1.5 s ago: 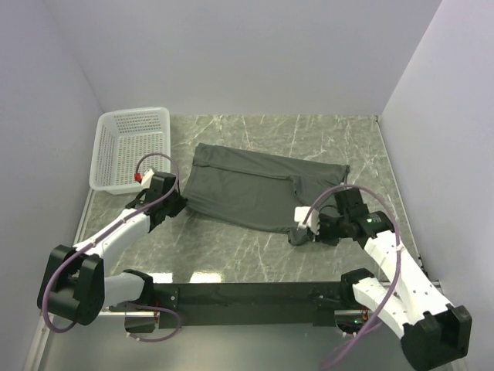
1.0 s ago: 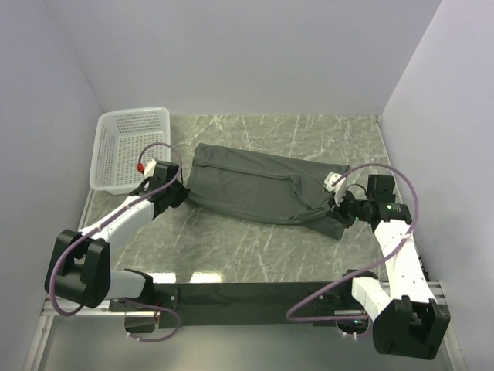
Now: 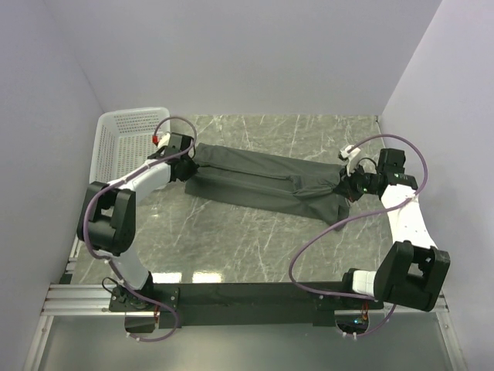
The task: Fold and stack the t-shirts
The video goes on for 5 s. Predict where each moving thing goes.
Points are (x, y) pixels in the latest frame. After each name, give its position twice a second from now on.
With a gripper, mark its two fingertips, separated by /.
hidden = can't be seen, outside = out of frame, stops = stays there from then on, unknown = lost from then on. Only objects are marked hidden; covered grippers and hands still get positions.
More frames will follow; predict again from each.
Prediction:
robot's left gripper: (194, 172)/(194, 172) (193, 171)/(193, 171) (194, 168)/(194, 168) (195, 168)/(195, 168) (195, 168)/(195, 168) (195, 167)/(195, 167) (196, 166)/(196, 166) (194, 167)/(200, 163) (193, 154)/(211, 145) (183, 164)/(203, 159) (191, 189)/(203, 182)
robot's right gripper: (335, 190)/(335, 190) (336, 177)/(336, 177) (332, 175)/(332, 175) (331, 169)/(331, 169) (329, 171)/(329, 171) (327, 167)/(327, 167) (329, 167)/(329, 167) (329, 163)/(332, 162) (330, 173)/(337, 169) (333, 206)/(341, 204) (336, 206)/(343, 203)

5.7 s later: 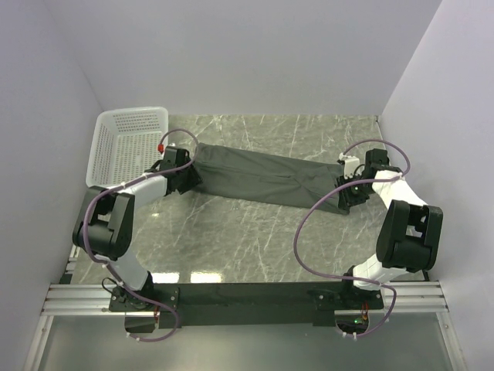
dark grey t-shirt: (267, 179) (267, 179) (267, 179) (267, 179) (267, 179) (267, 179) (267, 179) (267, 179) (267, 179) (268, 179) (261, 194)
robot's left gripper: (192, 186)/(202, 181) (192, 188)/(202, 182) (193, 185)/(203, 180) (196, 184)/(211, 176) (193, 162)/(210, 156) (199, 161)/(215, 158) (178, 150)/(198, 147) (138, 167)/(165, 161) (134, 176)/(161, 169) stops
robot's right gripper: (339, 206)/(344, 205) (344, 207)/(344, 207) (347, 202)/(350, 201) (347, 195)/(353, 193) (336, 186)/(339, 185) (304, 200)/(306, 199) (258, 206)/(259, 196) (212, 194)/(214, 182) (214, 196)/(216, 188) (216, 195)/(216, 195) (218, 228)/(218, 228)

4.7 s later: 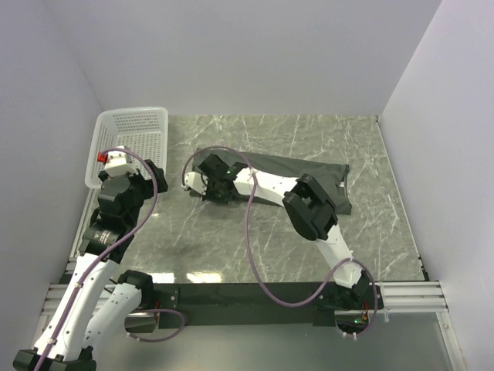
dark grey t-shirt: (268, 179) (258, 202) (250, 218) (250, 218) (250, 218) (250, 218) (250, 218) (247, 212) (236, 196) (227, 185) (227, 185)
robot's left gripper: (134, 176)/(161, 169) (134, 176)/(161, 169) (155, 174)/(180, 172) (221, 160)/(237, 162) (261, 173)/(274, 178) (267, 172)/(278, 176) (274, 179)/(280, 181) (274, 173)/(274, 173) (230, 144)/(230, 144) (216, 142)/(221, 138) (191, 120)/(210, 113)
robot's right gripper: (219, 202)/(219, 202) (217, 242)/(217, 242) (222, 262)/(218, 248) (293, 200)/(299, 189) (325, 183)/(334, 178) (324, 184)/(333, 179) (325, 184)/(334, 180) (326, 184)/(334, 180) (326, 185)/(335, 180) (323, 187)/(331, 182) (264, 210)/(271, 203)

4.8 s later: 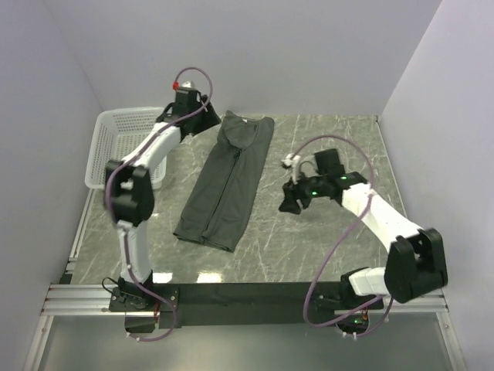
dark grey t-shirt: (227, 185) (227, 185) (227, 185) (227, 185) (227, 185) (228, 186) (232, 191) (243, 198) (248, 201) stops
robot's left gripper: (206, 128)/(220, 121) (142, 137)/(169, 133) (142, 179)/(167, 172) (137, 186)/(162, 179) (134, 190)/(159, 184) (134, 193)/(160, 187) (135, 194)/(160, 188) (160, 193)/(183, 191) (187, 188)/(207, 193) (236, 215)/(243, 245) (239, 248)/(237, 273)
robot's right gripper: (279, 209)/(284, 200) (244, 217)/(254, 216) (238, 229)/(247, 227) (243, 247)/(240, 231) (242, 247)/(233, 234) (229, 247)/(225, 242) (238, 253)/(238, 253) (280, 261)/(279, 259) (288, 246)/(281, 229) (289, 224)/(291, 207) (288, 231)/(288, 212)

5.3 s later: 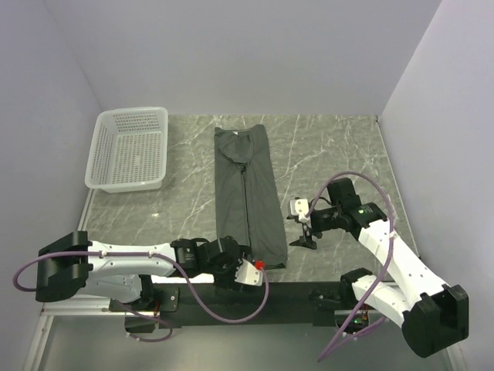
dark grey t-shirt: (248, 201) (248, 201) (248, 201) (246, 201) (244, 200) (244, 199) (244, 193) (244, 187) (245, 181) (245, 177) (245, 175)
robot's left gripper: (240, 256)/(236, 279) (240, 261)/(237, 278) (248, 264)/(248, 264) (237, 266)/(237, 266) (237, 266)/(237, 266) (235, 266)/(235, 266) (235, 252)/(235, 252) (239, 217)/(239, 217) (238, 188)/(238, 188) (239, 180)/(239, 180) (239, 174)/(239, 174)
robot's right gripper: (289, 244)/(286, 220) (282, 258)/(276, 235) (280, 258)/(275, 235) (280, 270)/(271, 248) (276, 277)/(269, 259) (268, 261)/(268, 261) (268, 255)/(268, 255) (269, 227)/(269, 227) (259, 197)/(259, 197) (258, 187)/(258, 187) (258, 180)/(258, 180)

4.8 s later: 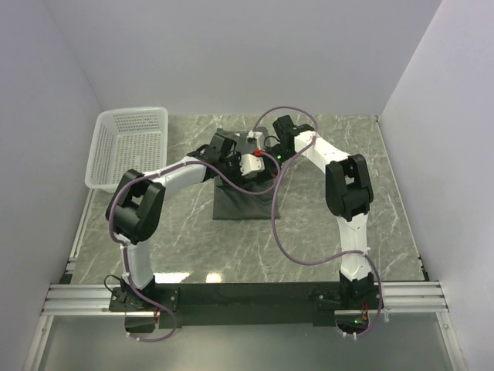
robot's left gripper: (238, 175)/(238, 175) (239, 169)/(239, 169) (236, 159)/(239, 168) (227, 140)/(232, 149) (234, 179)/(234, 179) (232, 173)/(232, 173) (224, 167)/(224, 167) (202, 148)/(217, 157) (226, 190)/(228, 211) (225, 205)/(224, 223) (223, 199)/(223, 212)
robot's right gripper: (258, 183)/(258, 183) (259, 176)/(259, 176) (257, 172)/(263, 168) (267, 160)/(270, 158) (256, 174)/(256, 174) (262, 169)/(262, 169) (265, 171)/(265, 171) (269, 172)/(274, 166) (280, 212)/(275, 191) (276, 216)/(270, 197) (275, 218)/(270, 201)

